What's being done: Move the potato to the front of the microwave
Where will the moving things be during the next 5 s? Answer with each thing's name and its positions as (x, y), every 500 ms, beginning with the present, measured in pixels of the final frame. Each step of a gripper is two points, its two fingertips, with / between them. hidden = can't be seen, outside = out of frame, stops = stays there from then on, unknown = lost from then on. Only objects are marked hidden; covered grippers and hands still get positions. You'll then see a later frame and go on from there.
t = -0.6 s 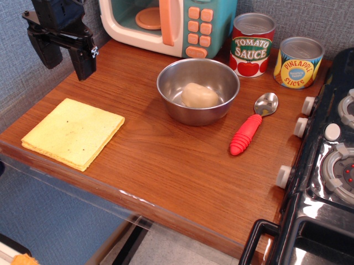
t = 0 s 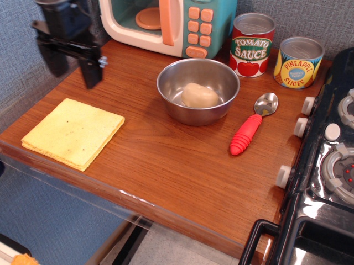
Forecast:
beige toy potato: (200, 97) (200, 97) (200, 97) (200, 97) (198, 97) (195, 97) (198, 86) (197, 59) (150, 18) (117, 37) (113, 59)
black robot gripper: (61, 74)/(92, 85) (114, 71)/(149, 82) (168, 68)/(206, 79) (175, 83)/(213, 91) (179, 94)/(216, 98) (176, 104)/(213, 107) (181, 91)/(216, 98) (183, 61)/(216, 69) (141, 20)/(170, 29) (108, 39)/(136, 48) (104, 58)/(130, 70)

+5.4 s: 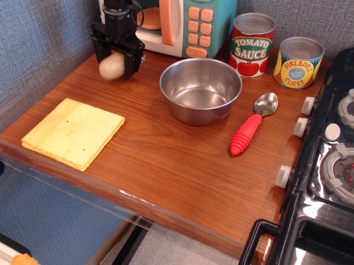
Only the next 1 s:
black robot gripper: (104, 65)/(131, 76) (100, 40)/(128, 51) (94, 10)/(124, 21)

